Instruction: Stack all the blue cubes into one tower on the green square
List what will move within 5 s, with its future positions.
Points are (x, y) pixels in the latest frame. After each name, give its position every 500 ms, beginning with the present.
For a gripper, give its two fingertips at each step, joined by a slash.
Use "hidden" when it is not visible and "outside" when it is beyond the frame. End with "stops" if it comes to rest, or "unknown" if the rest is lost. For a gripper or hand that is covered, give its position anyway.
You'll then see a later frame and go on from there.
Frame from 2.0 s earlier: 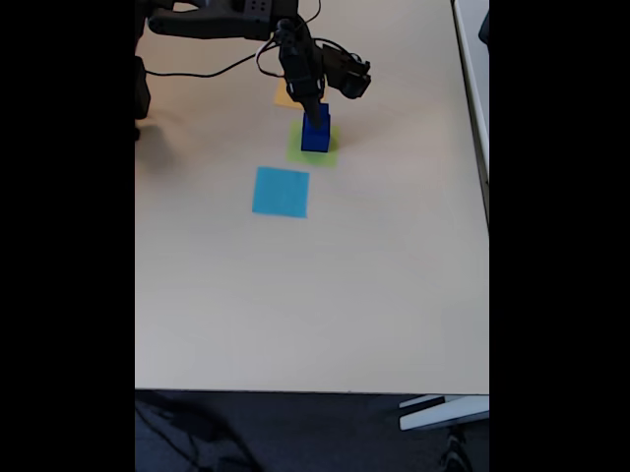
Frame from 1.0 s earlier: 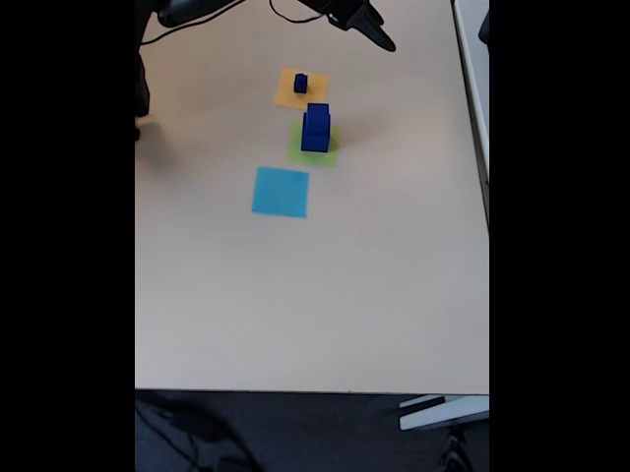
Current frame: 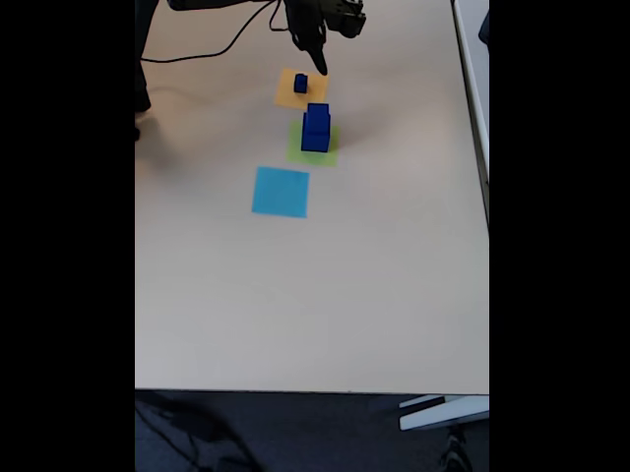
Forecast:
gripper: (326, 50)/(329, 72) (323, 53)/(326, 73) (315, 62)/(318, 80) (310, 68)/(313, 84) (308, 73)/(311, 86) (309, 71)/(310, 78) (309, 73)/(310, 80) (305, 76)/(307, 82) (305, 76)/(305, 78) (321, 67)/(321, 69) (362, 63)/(363, 64)

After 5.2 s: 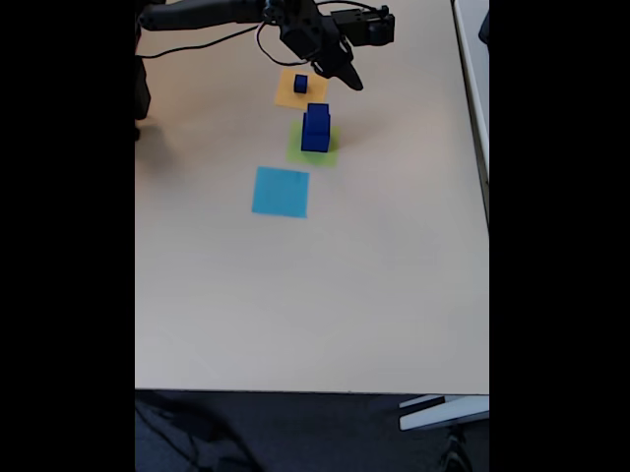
gripper: (362, 81)/(363, 83) (342, 130)/(342, 133) (318, 156)/(318, 158) (293, 173)/(293, 175) (287, 182)/(287, 184) (277, 185)/(277, 188) (278, 187)/(278, 192) (296, 171)/(296, 179) (306, 79)/(307, 86) (314, 21)/(314, 28) (320, 36)/(321, 43)

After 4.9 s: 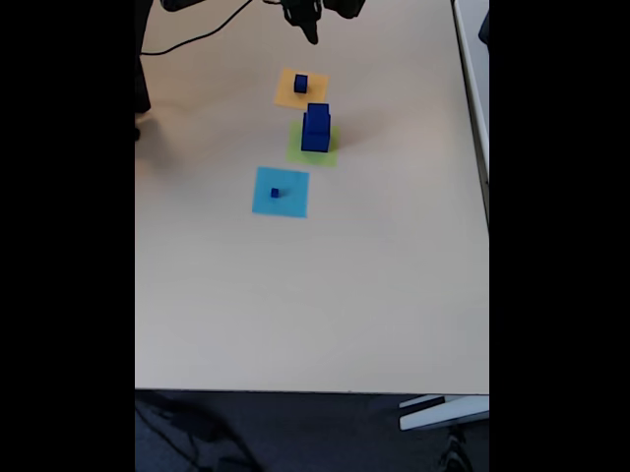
small blue cube: (300, 84) (300, 84) (300, 84) (300, 85) (300, 86) (306, 82) (309, 71) (312, 71) (319, 86) (321, 98) (321, 103)
gripper: (318, 34)/(318, 41) (318, 54)/(318, 66) (310, 67)/(309, 82) (304, 73)/(304, 88) (306, 81)/(305, 92) (313, 75)/(313, 82) (315, 52)/(316, 60) (315, 68)/(316, 76) (325, 83)/(325, 91) (330, 92)/(330, 100) (328, 99)/(327, 107)

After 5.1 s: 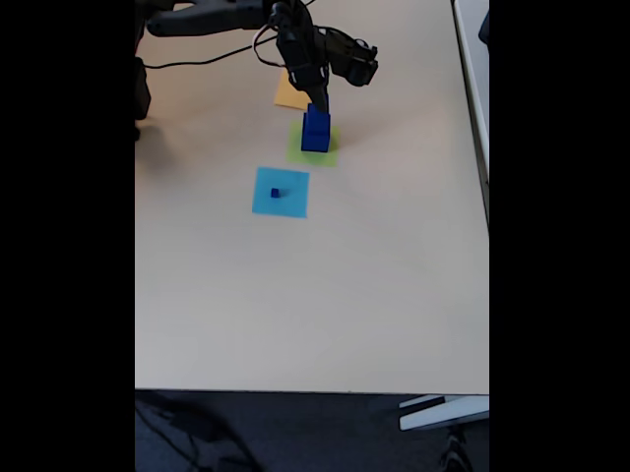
gripper: (328, 99)/(327, 107) (328, 99)/(328, 106) (327, 100)/(327, 108) (327, 98)/(327, 105) (327, 98)/(327, 105) (326, 100)/(326, 107) (326, 101)/(326, 110) (325, 101)/(326, 112) (351, 72)/(354, 89) (363, 70)/(368, 86) (315, 120)/(316, 137)

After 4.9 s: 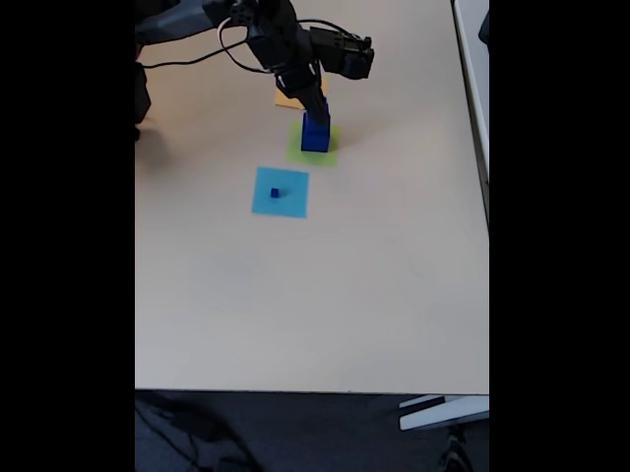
gripper: (328, 109)/(330, 126) (290, 140)/(287, 156) (296, 155)/(294, 171) (297, 165)/(295, 179) (291, 169)/(289, 183) (282, 176)/(280, 188) (280, 180)/(278, 193) (279, 185)/(277, 199) (281, 188)/(279, 198) (279, 187)/(277, 195) (278, 187)/(278, 189)

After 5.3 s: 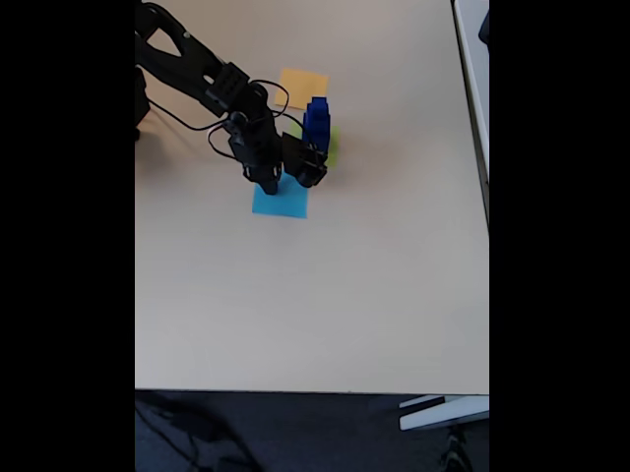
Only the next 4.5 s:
gripper: (277, 186)/(277, 189) (286, 163)/(285, 166) (304, 107)/(303, 109) (323, 89)/(322, 91) (329, 89)/(329, 92) (328, 96)/(328, 98) stops

